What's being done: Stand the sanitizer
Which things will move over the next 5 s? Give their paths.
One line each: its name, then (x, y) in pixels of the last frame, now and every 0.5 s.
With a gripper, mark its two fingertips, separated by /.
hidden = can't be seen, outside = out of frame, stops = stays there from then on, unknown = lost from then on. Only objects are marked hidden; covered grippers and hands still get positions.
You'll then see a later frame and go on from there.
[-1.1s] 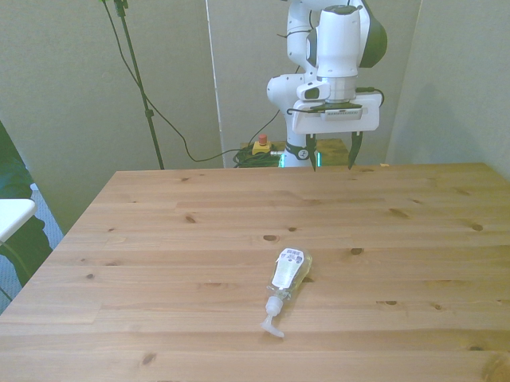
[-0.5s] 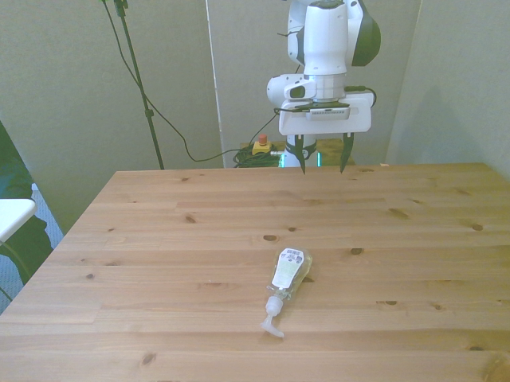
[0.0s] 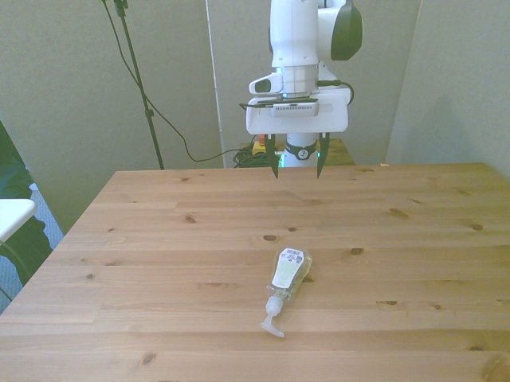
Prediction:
clear pump sanitizer bottle: (287, 282) (287, 282) (287, 282) (287, 282) (287, 282) (287, 282) (289, 277) (293, 269) (297, 261) (295, 264) (292, 281)
robot gripper: (277, 178)/(318, 177) (260, 202)/(304, 204) (255, 253)/(304, 260) (258, 294)/(306, 306) (256, 309)/(303, 323) (259, 310)/(295, 320) (264, 299)/(291, 306) (268, 279)/(290, 287) (271, 260)/(290, 268) (272, 252)/(288, 261) (271, 262)/(288, 274)

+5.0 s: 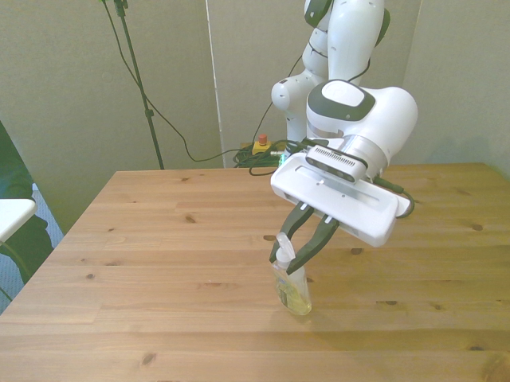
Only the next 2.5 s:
clear pump sanitizer bottle: (292, 281) (286, 296) (281, 295) stops
robot gripper: (271, 262)/(288, 274) (266, 276)/(282, 290) (261, 277)/(283, 296) (264, 267)/(302, 294) (291, 241)/(339, 262) (319, 217)/(365, 228)

